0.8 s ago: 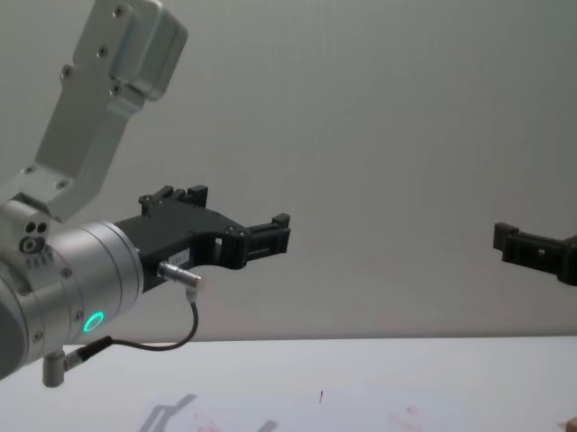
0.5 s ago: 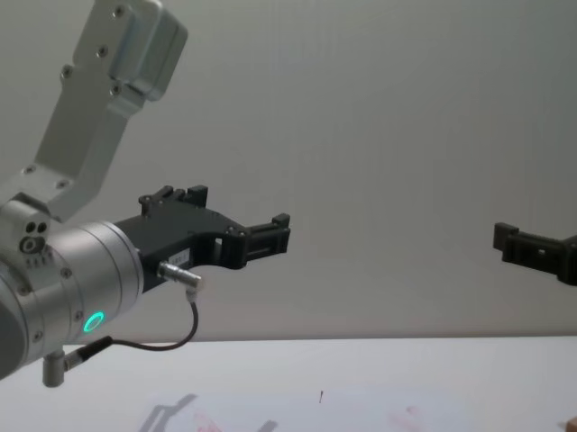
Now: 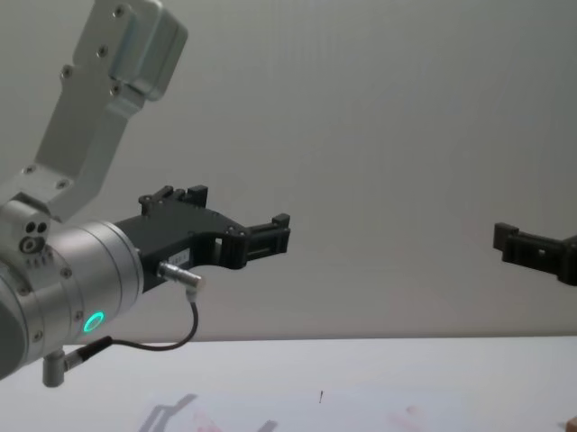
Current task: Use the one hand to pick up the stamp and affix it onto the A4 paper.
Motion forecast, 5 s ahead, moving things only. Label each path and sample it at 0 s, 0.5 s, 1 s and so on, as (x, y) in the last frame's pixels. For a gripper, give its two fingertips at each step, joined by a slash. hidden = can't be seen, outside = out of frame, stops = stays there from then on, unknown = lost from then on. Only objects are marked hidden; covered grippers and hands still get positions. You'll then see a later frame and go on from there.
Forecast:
wooden stamp: (573, 427) (573, 427) (573, 427) (573, 427) (573, 427) (573, 427) (573, 427) (573, 427) (563, 408) (550, 384) (507, 369)
right gripper: (501, 236)/(575, 207) (511, 243)/(575, 214) outside outside outside outside outside outside outside (529, 384)/(554, 374) (492, 379)/(517, 368)

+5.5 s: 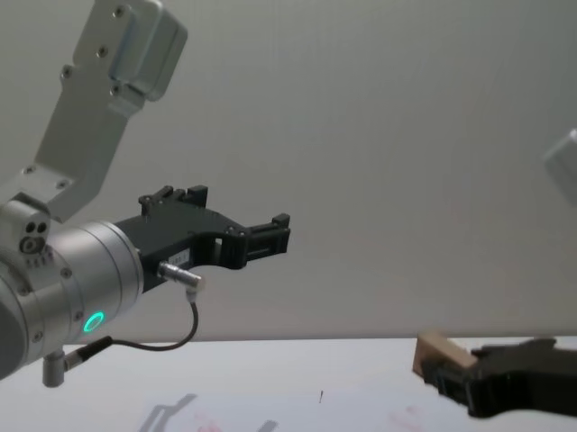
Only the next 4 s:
wooden stamp: (444, 361) (447, 393) (449, 425) (441, 419) (439, 366) (484, 305) (567, 323) (574, 365) (575, 409)
right gripper: (429, 370)/(454, 359) (432, 398)/(458, 392) (436, 426)/(461, 425) (427, 426)/(452, 419) (423, 373)/(449, 363) (470, 308)/(495, 301) (563, 331)/(575, 322) outside outside

